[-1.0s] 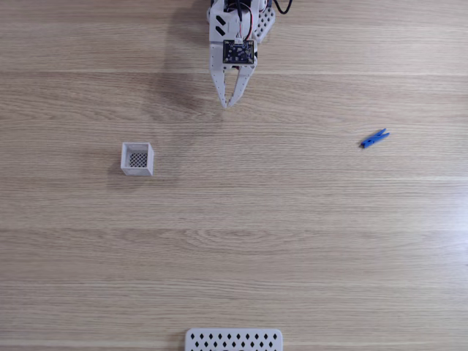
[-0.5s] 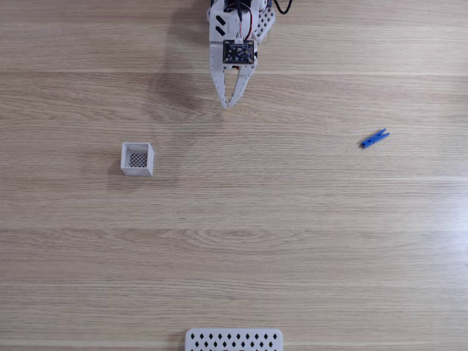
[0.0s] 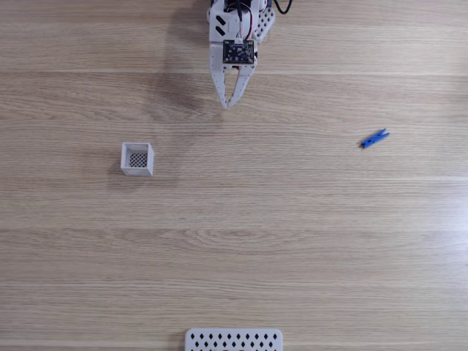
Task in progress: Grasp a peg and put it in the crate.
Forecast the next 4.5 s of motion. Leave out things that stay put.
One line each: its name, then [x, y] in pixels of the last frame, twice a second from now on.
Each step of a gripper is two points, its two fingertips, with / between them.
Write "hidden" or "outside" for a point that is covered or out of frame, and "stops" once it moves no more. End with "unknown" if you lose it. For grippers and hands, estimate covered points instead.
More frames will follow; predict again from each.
blue clothes peg: [374, 139] [374, 139] [374, 139] [374, 139] [374, 139] [374, 139] [374, 139] hidden [245, 156] [131, 138]
gripper: [227, 105]/[227, 105] [231, 105]/[231, 105] [272, 70]/[272, 70] [389, 112]/[389, 112] [388, 123]/[397, 128] [371, 129]/[386, 139] [366, 130]/[379, 140] [360, 129]/[363, 131] [250, 156]/[255, 156] [130, 139]/[133, 141]

